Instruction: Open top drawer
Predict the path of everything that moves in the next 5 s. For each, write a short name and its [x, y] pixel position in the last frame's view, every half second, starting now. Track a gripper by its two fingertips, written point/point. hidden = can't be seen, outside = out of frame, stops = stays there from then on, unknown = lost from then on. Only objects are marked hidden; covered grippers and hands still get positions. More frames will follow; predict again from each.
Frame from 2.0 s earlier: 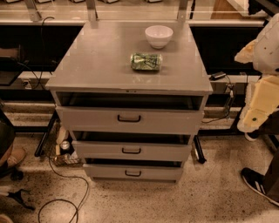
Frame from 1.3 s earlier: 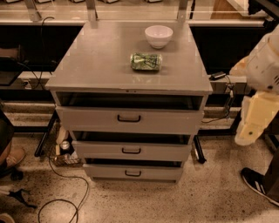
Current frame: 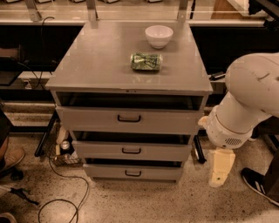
grey drawer with black handle: [130, 111] [130, 111] [130, 111] [130, 111] [130, 111] [130, 111] [130, 111] [130, 114] [129, 116] [129, 119] [129, 120]
robot gripper: [214, 185]/[199, 123] [190, 167]/[179, 112] [177, 157]/[170, 106] [171, 152]/[166, 104] [167, 148]/[165, 106] [164, 144]/[165, 107] [162, 139]/[165, 107] [164, 132]/[166, 116] [165, 132]/[167, 121] [166, 137]/[167, 124] [167, 139]/[168, 126]

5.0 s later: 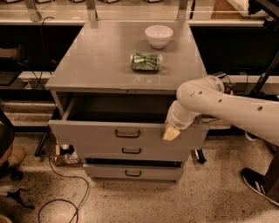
grey drawer with black handle: [129, 120] [128, 122] [128, 123] [128, 125] [128, 127] [127, 130] [126, 134] [126, 136] [126, 140] [125, 144] [124, 145]
robot gripper: [167, 139]/[168, 126] [168, 143]/[169, 130] [168, 145]/[170, 132] [170, 147]/[171, 134] [171, 152]/[172, 139] [171, 159]/[173, 145] [172, 167]/[174, 153] [172, 170]/[174, 156] [173, 179]/[175, 164] [173, 188]/[176, 173] [174, 191]/[176, 176]

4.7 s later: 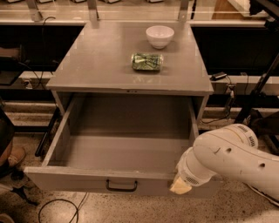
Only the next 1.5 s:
robot gripper: [174, 191]/[176, 176] [174, 191]/[176, 176] [175, 196]/[180, 166] [176, 202]/[186, 150]

